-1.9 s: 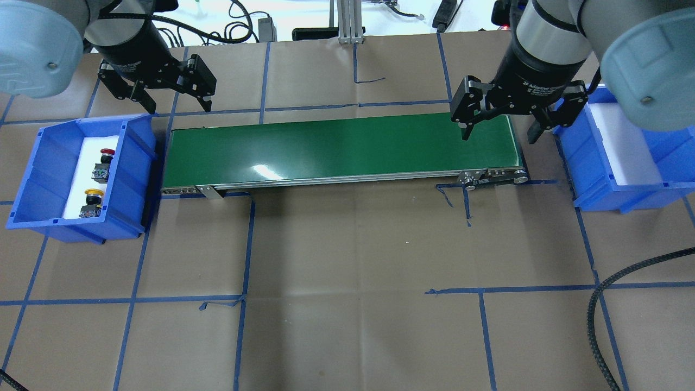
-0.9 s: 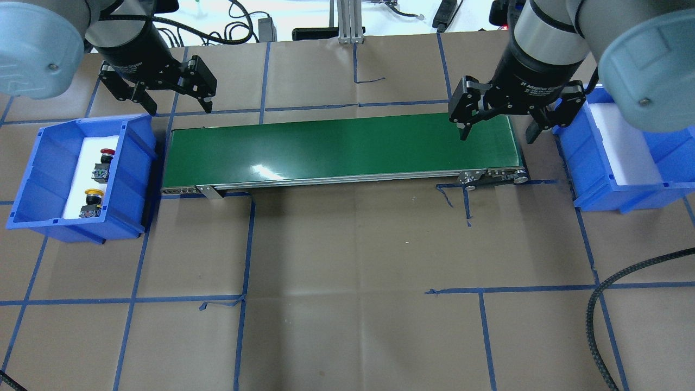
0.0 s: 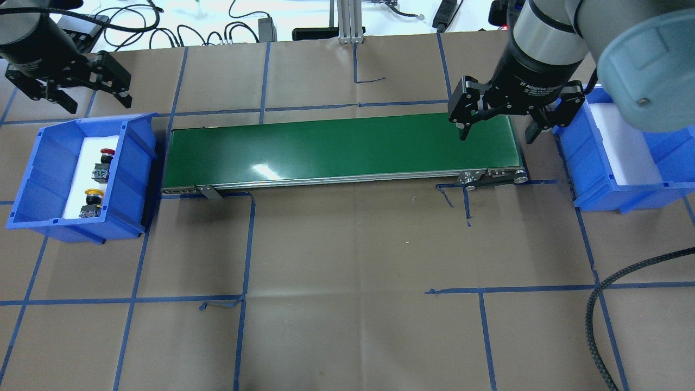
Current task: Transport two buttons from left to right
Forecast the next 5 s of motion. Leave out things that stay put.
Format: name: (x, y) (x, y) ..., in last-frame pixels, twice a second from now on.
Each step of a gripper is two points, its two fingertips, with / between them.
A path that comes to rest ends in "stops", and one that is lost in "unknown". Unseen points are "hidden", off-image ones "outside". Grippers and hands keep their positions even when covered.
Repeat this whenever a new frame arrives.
yellow-capped push button: (92, 203) (92, 203) (92, 203) (92, 203) (92, 203) (92, 203) (92, 203) (92, 203) (92, 203) (81, 199) (52, 173)
robot's left gripper: (75, 110)/(125, 104) (4, 133)/(53, 127) (2, 141)/(48, 137) (19, 158)/(61, 156) (48, 180)/(87, 179) (61, 202)/(100, 199) (70, 211)/(107, 208) (74, 213)/(110, 210) (84, 211)/(102, 209) (77, 202)/(93, 201) (47, 173)/(65, 173)

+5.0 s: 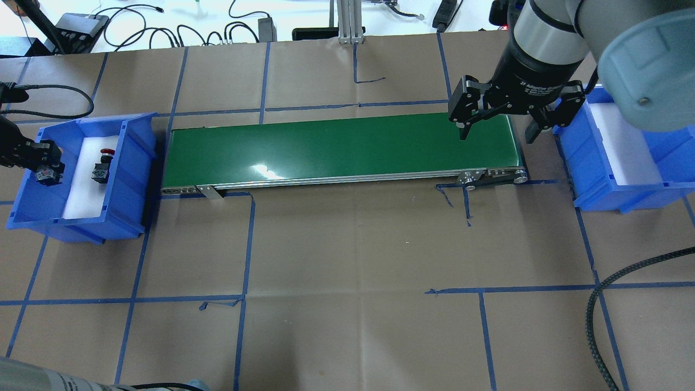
yellow-capped push button: (50, 171) (62, 148) (116, 139) (169, 130) (193, 147) (202, 153) (212, 152) (222, 151) (230, 150) (238, 150) (244, 149)
robot's left gripper: (45, 171)/(63, 170) (40, 142)/(58, 142) (95, 125)/(113, 126) (164, 132)/(181, 132) (191, 150)/(207, 151) (196, 154)/(213, 155) (172, 130)/(210, 131) (144, 99)/(187, 100) (95, 100)/(138, 99) (41, 117)/(83, 115) (30, 129)/(71, 126)

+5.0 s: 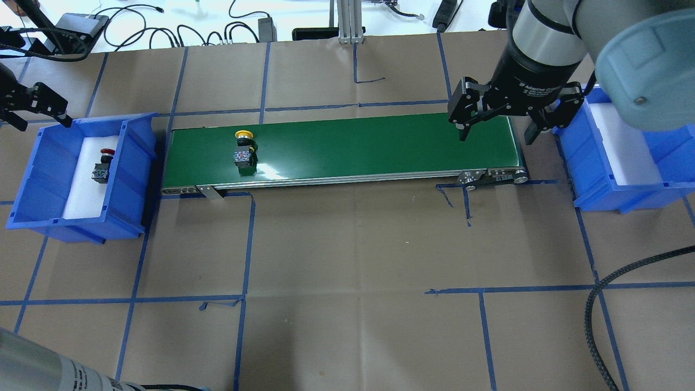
yellow-capped push button: (244, 149) (255, 149) (261, 148) (271, 147) (279, 147) (288, 146) (296, 146) (306, 145) (314, 144) (323, 144) (333, 143)
red-capped push button: (103, 165) (103, 165) (103, 165) (103, 165) (103, 165) (101, 163) (91, 156) (67, 140) (55, 126) (125, 118) (174, 124)
robot's left gripper: (31, 130)/(72, 127) (47, 133)/(87, 130) (64, 141)/(102, 139) (81, 158)/(116, 156) (88, 167)/(123, 165) (90, 167)/(119, 165) (91, 161)/(107, 160) (58, 140)/(75, 138) (47, 127)/(65, 124) (112, 119)/(131, 115) (168, 126)/(186, 123)

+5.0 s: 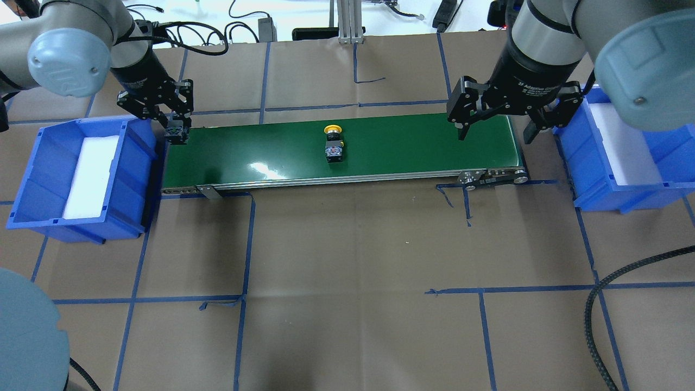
yellow-capped push button: (333, 143) (342, 142) (351, 142) (361, 141) (371, 140) (380, 140) (390, 140) (400, 139) (409, 138) (419, 138) (432, 137)
red-capped push button: (177, 125) (186, 139) (187, 150) (191, 152) (199, 153) (207, 152) (218, 152) (227, 152) (237, 151) (246, 150) (255, 150)
robot's left gripper: (169, 127)/(187, 124) (180, 141)/(196, 138) (179, 152)/(196, 150) (184, 155)/(200, 152) (176, 150)/(206, 144) (164, 130)/(205, 122) (162, 110)/(210, 102) (159, 125)/(211, 119) (156, 144)/(208, 140) stops
robot's right gripper: (464, 134)/(523, 138) (465, 134)/(525, 138) (459, 125)/(515, 128) (441, 107)/(489, 111) (435, 106)/(481, 109) (425, 107)/(469, 113) (418, 109)/(459, 116) (417, 112)/(457, 118) (414, 116)/(454, 122) (410, 124)/(449, 130) (410, 130)/(448, 135)

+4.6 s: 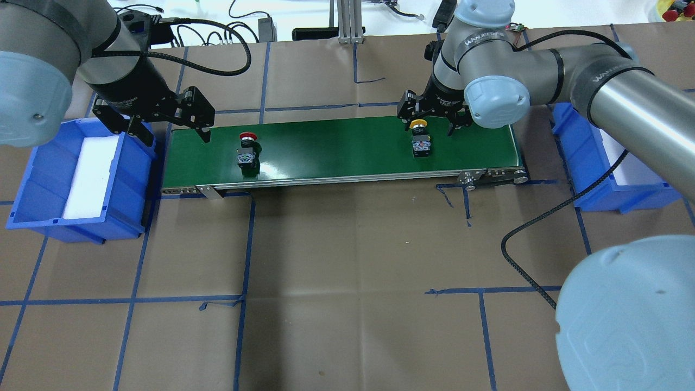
yellow-capped push button: (420, 138) (434, 137) (448, 135) (476, 127) (540, 108) (618, 111) (649, 141) (641, 166) (634, 171) (625, 171) (622, 171)
red-capped push button: (248, 150) (257, 149) (266, 149) (275, 149) (285, 148) (294, 147) (304, 147) (314, 146) (321, 146) (335, 144) (344, 144)
robot's right gripper: (409, 126)/(448, 131) (410, 131)/(449, 136) (427, 140)/(456, 141) (460, 132)/(477, 131) (530, 108)/(550, 107) (614, 107)/(635, 106) (640, 141)/(661, 140) (632, 169)/(651, 169) (624, 175)/(642, 175) (617, 175)/(641, 175) (611, 164)/(651, 165)

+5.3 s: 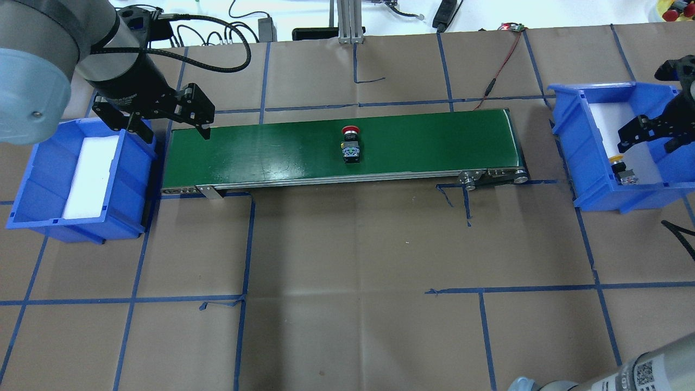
red-capped push button: (351, 143) (361, 143) (370, 142) (379, 142) (389, 141) (399, 141) (407, 140) (417, 140) (427, 139) (437, 138) (446, 138)
robot's right gripper: (623, 148)/(666, 148) (613, 96)/(662, 96) (535, 77)/(586, 81) (504, 83)/(554, 86) (487, 89)/(536, 91) (471, 98)/(519, 98) (462, 101)/(508, 102) (445, 114)/(487, 119) (433, 121)/(473, 126) (427, 122)/(466, 127) (428, 132)/(465, 136)

